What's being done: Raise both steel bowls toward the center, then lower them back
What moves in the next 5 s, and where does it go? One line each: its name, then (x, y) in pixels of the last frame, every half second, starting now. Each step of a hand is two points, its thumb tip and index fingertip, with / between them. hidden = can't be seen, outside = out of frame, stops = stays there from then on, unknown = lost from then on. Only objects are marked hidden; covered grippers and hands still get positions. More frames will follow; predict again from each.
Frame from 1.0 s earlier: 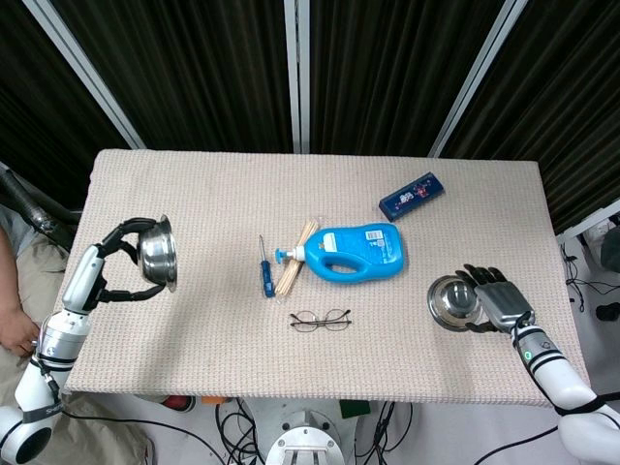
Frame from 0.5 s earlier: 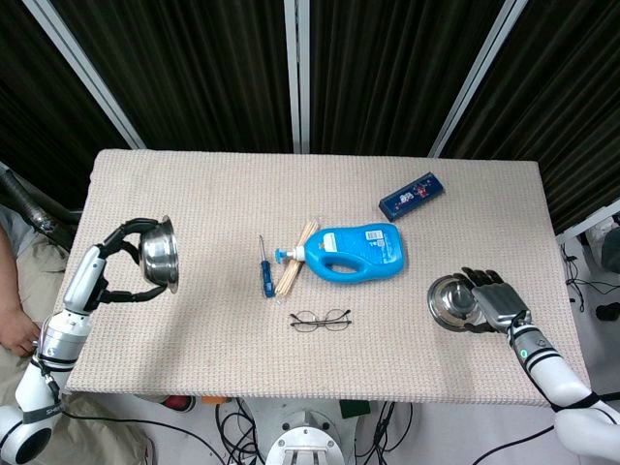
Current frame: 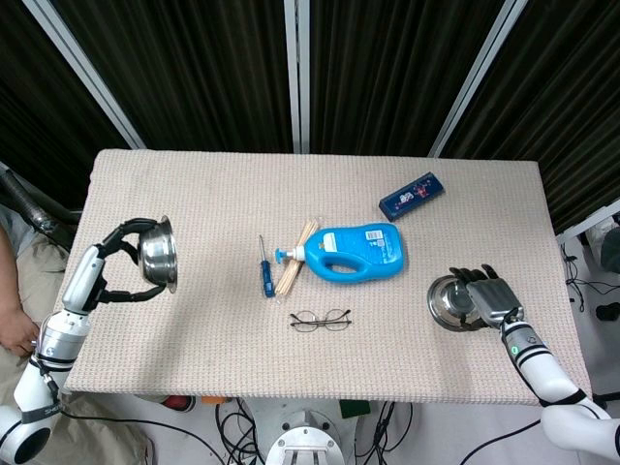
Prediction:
steel bowl: (160, 255) (158, 256) (176, 255) (233, 254) (277, 254) (292, 248) (273, 243) (201, 245) (176, 284) (211, 282) (218, 282)
steel bowl: (454, 302) (457, 299) (433, 268) (360, 256) (317, 250) (316, 245) (323, 247) (388, 261) (453, 304) (456, 310) (456, 311)
left robot hand: (165, 287)/(159, 224) (163, 288)/(158, 225) (181, 288)/(175, 221) (236, 289)/(233, 220) (278, 290)/(278, 220) (292, 285)/(292, 216) (274, 279)/(272, 209) (203, 277)/(200, 215) (165, 309)/(176, 259) (173, 312)/(186, 248) (120, 317)/(92, 251)
right robot hand: (462, 319)/(451, 270) (464, 316)/(458, 274) (437, 295)/(441, 241) (367, 285)/(369, 229) (328, 276)/(328, 223) (321, 271)/(323, 221) (329, 275)/(331, 223) (393, 288)/(394, 233) (463, 330)/(460, 276) (475, 338)/(473, 273) (509, 349)/(524, 282)

